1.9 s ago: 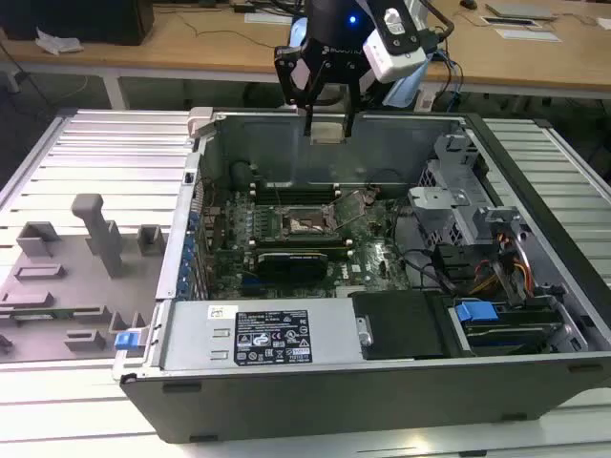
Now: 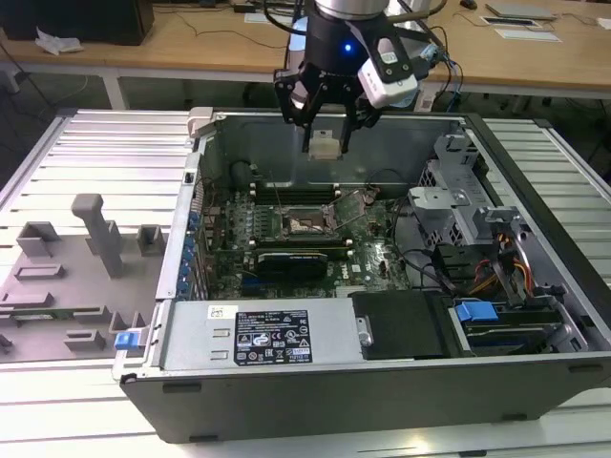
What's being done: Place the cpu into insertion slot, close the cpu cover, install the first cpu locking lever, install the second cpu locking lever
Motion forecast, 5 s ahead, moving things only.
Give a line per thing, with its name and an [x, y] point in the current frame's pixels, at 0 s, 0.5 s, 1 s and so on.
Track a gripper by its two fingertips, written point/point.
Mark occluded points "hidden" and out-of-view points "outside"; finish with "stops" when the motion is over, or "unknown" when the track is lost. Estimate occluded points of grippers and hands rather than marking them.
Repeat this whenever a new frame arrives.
square silver CPU: [325, 148] [325, 152] [326, 154] [326, 156] [326, 158] [327, 160] [328, 163] [329, 166] [329, 167] stops
gripper: [340, 150]/[308, 148] [341, 155]/[309, 152] [342, 158]/[310, 153] [343, 160]/[312, 153] [344, 163]/[314, 154] [345, 166]/[316, 155] [345, 170]/[319, 156] [345, 174]/[322, 158] [345, 177]/[324, 160] [345, 179]/[326, 161] [344, 182]/[328, 163]

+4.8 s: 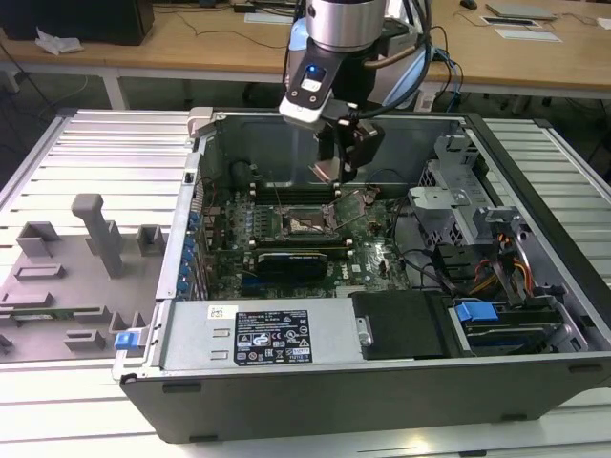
square silver CPU: [330, 170] [331, 172] [331, 176] [331, 182] [326, 188] [322, 193] [316, 197] [313, 201] [310, 205] [308, 209] [308, 212]
gripper: [345, 181]/[327, 162] [344, 184]/[330, 164] [342, 188]/[332, 168] [340, 195]/[332, 174] [337, 200]/[330, 179] [331, 204]/[325, 184] [325, 209]/[321, 188] [319, 213]/[315, 193] [316, 218]/[313, 197] [314, 221]/[311, 201] [313, 224]/[310, 205]

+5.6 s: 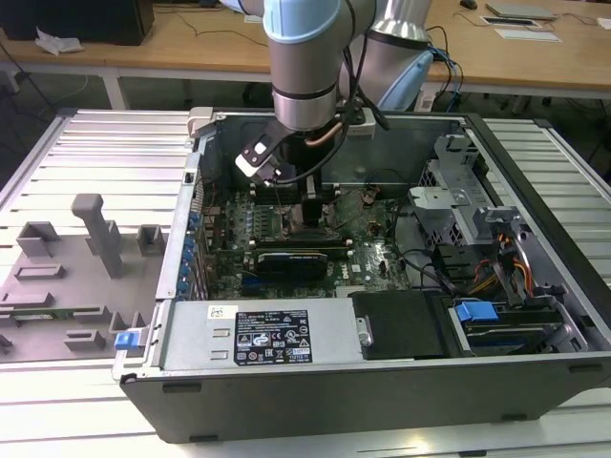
gripper: [311, 226]/[309, 206] [310, 228]/[308, 209] [309, 230]/[307, 211] [309, 231]/[307, 212] [309, 231]/[307, 212] [309, 233]/[307, 210] [309, 231]/[307, 208] [310, 224]/[308, 201] [310, 223]/[308, 201] [310, 219]/[309, 208] [309, 213]/[309, 213]

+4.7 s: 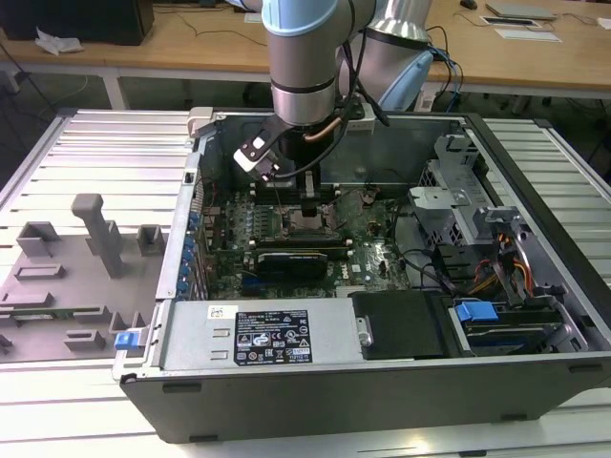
gripper: [309, 216]/[309, 211] [309, 213]/[309, 213] [302, 213]/[302, 212] [302, 212]/[302, 212] [307, 212]/[307, 212] [308, 205]/[308, 204] [309, 195]/[309, 194] stops

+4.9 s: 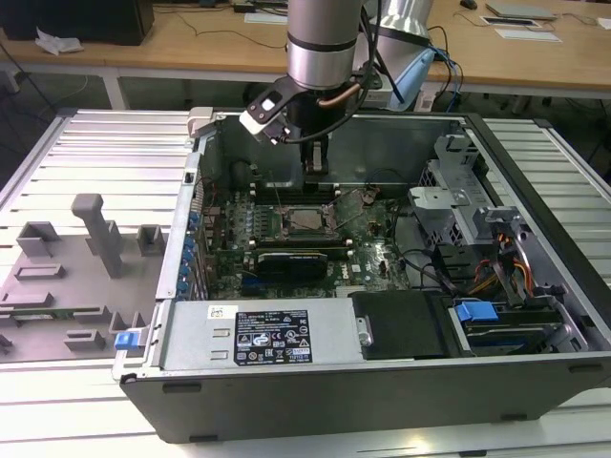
gripper: [310, 192]/[310, 191] [311, 191]/[311, 190] [325, 191]/[325, 190] [339, 191]/[339, 191] [356, 191]/[355, 191] [368, 191]/[368, 191] [370, 192]/[370, 192] [371, 196]/[371, 195] [371, 201]/[371, 200] [370, 204]/[370, 204] [366, 204]/[366, 204]

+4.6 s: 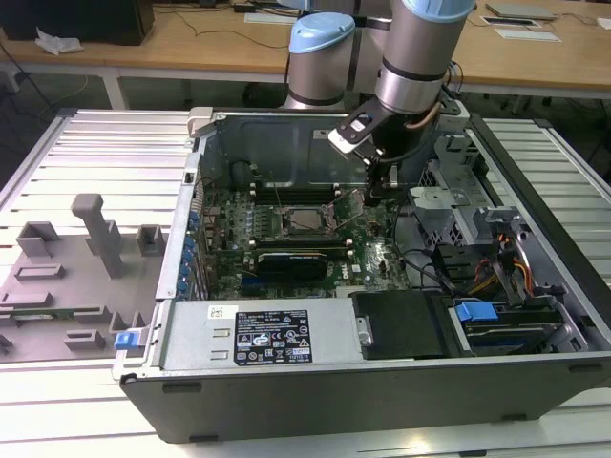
metal CPU cover frame: [347, 209] [343, 208] [338, 208] [333, 207] [324, 211] [307, 220] stops
gripper: [370, 204]/[370, 204] [364, 204]/[364, 204] [359, 203]/[359, 203] [351, 203]/[351, 203] [343, 202]/[343, 202] [334, 202]/[334, 201] [335, 202]/[335, 202] [338, 203]/[338, 203] [328, 204]/[328, 204] [317, 206]/[317, 206] [311, 207]/[311, 207]

